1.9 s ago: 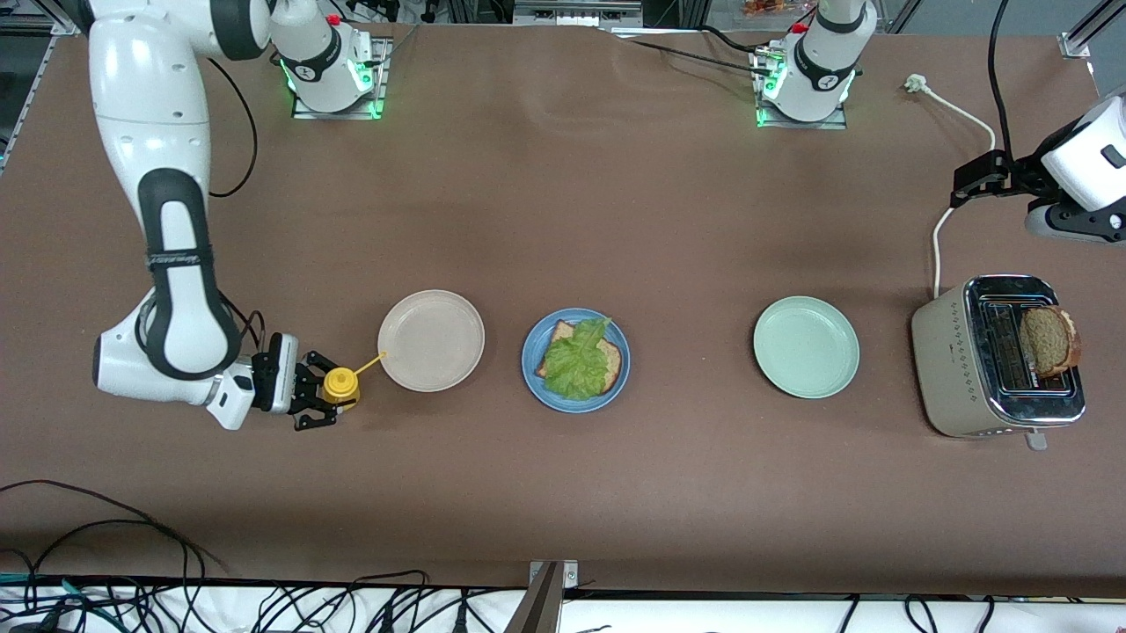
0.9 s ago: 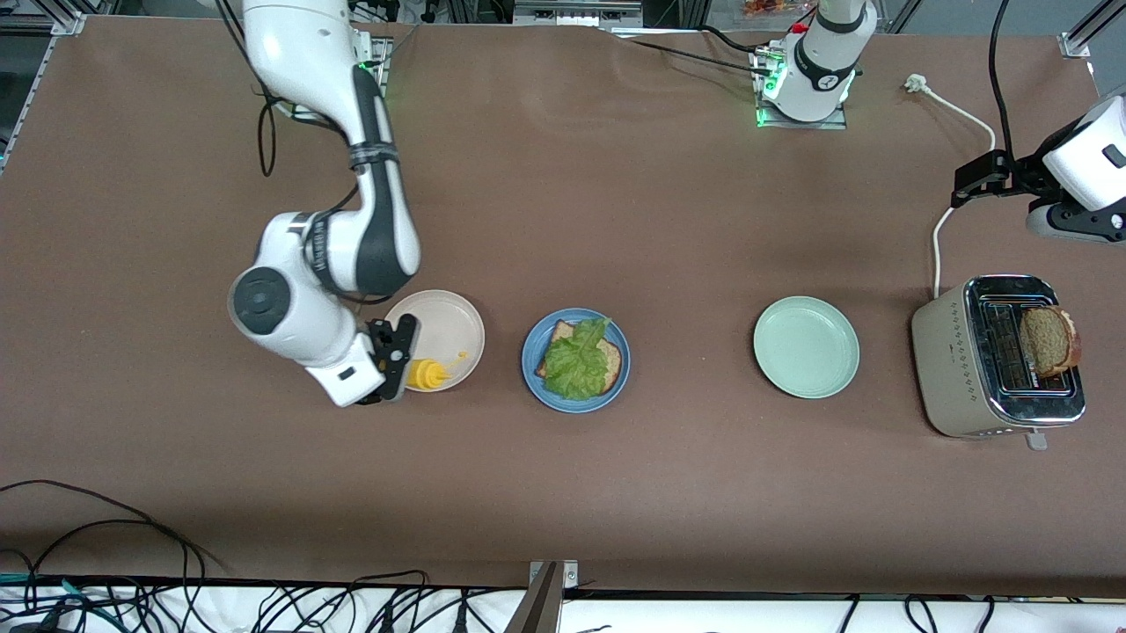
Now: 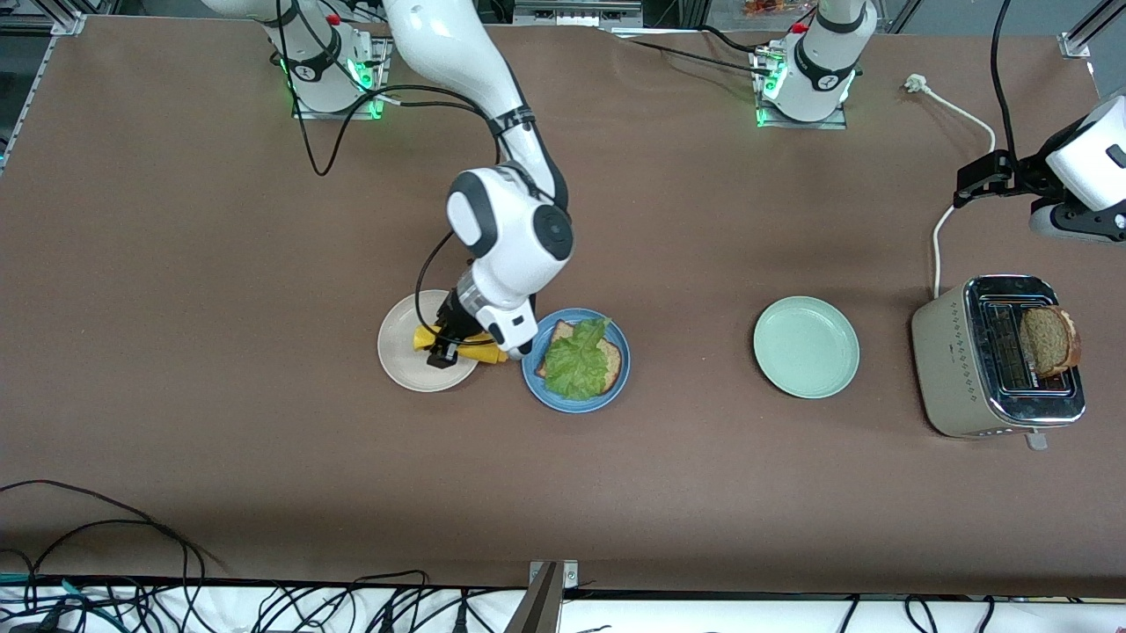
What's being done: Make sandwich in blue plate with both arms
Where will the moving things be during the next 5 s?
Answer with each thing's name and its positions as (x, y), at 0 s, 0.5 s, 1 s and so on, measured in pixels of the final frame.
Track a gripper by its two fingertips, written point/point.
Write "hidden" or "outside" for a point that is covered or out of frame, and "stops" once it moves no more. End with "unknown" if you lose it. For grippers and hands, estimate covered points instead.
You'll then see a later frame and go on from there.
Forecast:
yellow mustard bottle: (463, 346) (475, 338) (473, 340) (470, 343) (409, 361) (349, 378) (315, 375) (321, 369) (326, 363) (331, 361) (336, 360)
robot's left gripper: (958, 200)/(1030, 210) (959, 200)/(1031, 210) (959, 200)/(1031, 210) (959, 200)/(1031, 210) (960, 200)/(1032, 210) (961, 200)/(1033, 210) (962, 200)/(1033, 210) (1015, 216)/(1084, 224) (1040, 292)/(1112, 300) (1034, 345)/(1101, 356) (1035, 357)/(1098, 367)
robot's right gripper: (427, 353)/(429, 345) (437, 346)/(437, 338) (433, 348)/(434, 340) (432, 352)/(433, 343) (414, 369)/(417, 359) (363, 377)/(366, 366) (326, 372)/(326, 361) (348, 373)/(347, 364) (359, 370)/(359, 361) (365, 368)/(364, 360) (365, 380)/(362, 349)

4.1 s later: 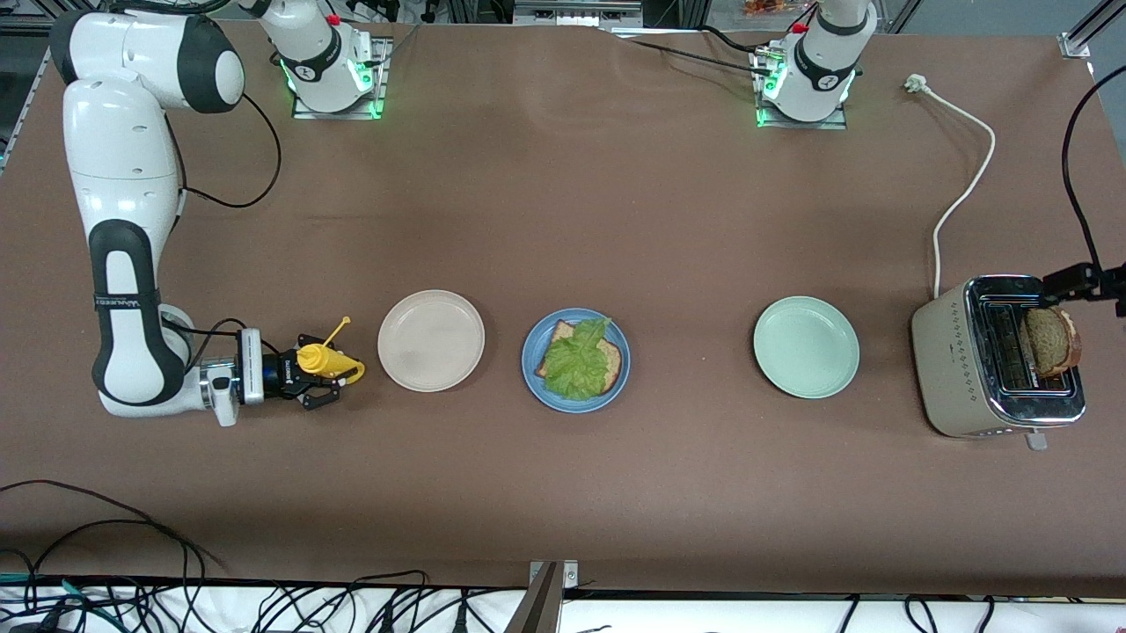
brown bread slice: (1049, 341) (1049, 341) (1049, 341) (1047, 340) (1049, 335) (1058, 330) (1064, 319) (1016, 300) (906, 290) (756, 292) (669, 308)
robot's left gripper: (1043, 303)/(1114, 311) (1032, 351)/(1098, 362) (1036, 353)/(1097, 361) (1030, 349)/(1057, 352) (1043, 343)/(1051, 344) (1053, 337)/(1059, 338) (1085, 318)/(1092, 319) (1048, 295)/(1055, 297) (936, 292)/(941, 295) (762, 291)/(765, 294) (639, 317)/(642, 319)
robot's right gripper: (361, 370)/(360, 361) (366, 368)/(365, 359) (362, 384)/(359, 348) (312, 405)/(311, 357) (257, 404)/(260, 352) (200, 375)/(225, 328) (175, 323)/(222, 293) (136, 261)/(195, 246) (108, 228)/(175, 218) (102, 208)/(170, 199) (97, 206)/(164, 198)

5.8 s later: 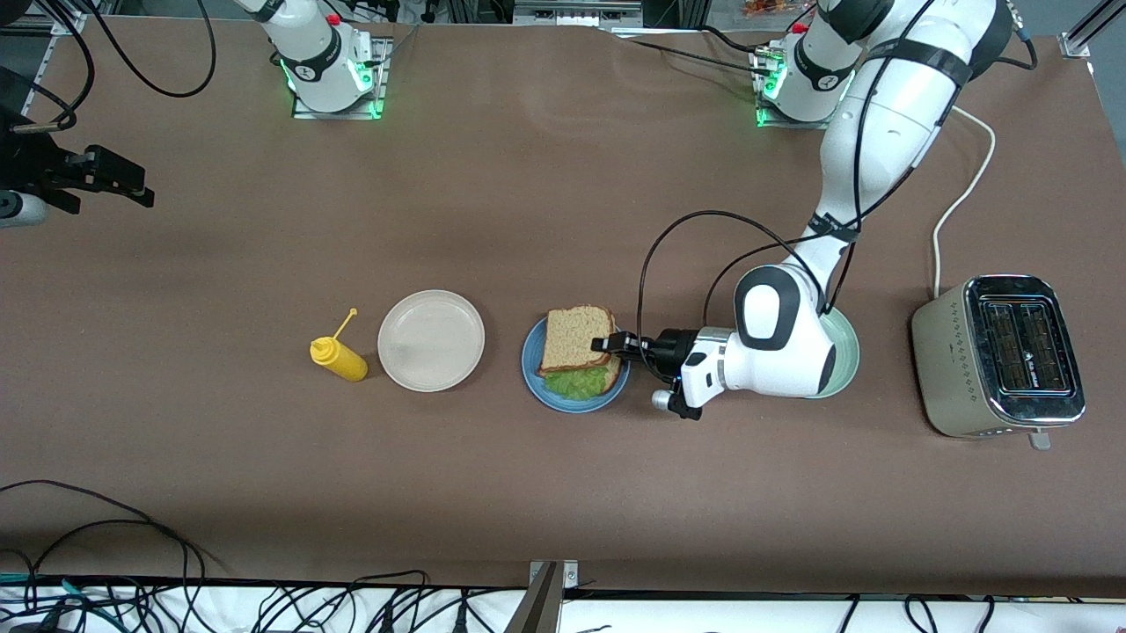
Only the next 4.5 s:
robot's left gripper: (588, 344)/(590, 345) (583, 345)/(596, 351) (588, 345)/(621, 361) (636, 339)/(679, 361) (736, 330)/(791, 355) (796, 302)/(862, 327) (848, 264)/(920, 286) (865, 256)/(940, 277) (883, 232)/(953, 248) (902, 189)/(973, 203)
robot's right gripper: (80, 207)/(148, 201) (73, 206)/(141, 201) (67, 206)/(136, 201) (65, 205)/(134, 201) (62, 205)/(132, 200) stops

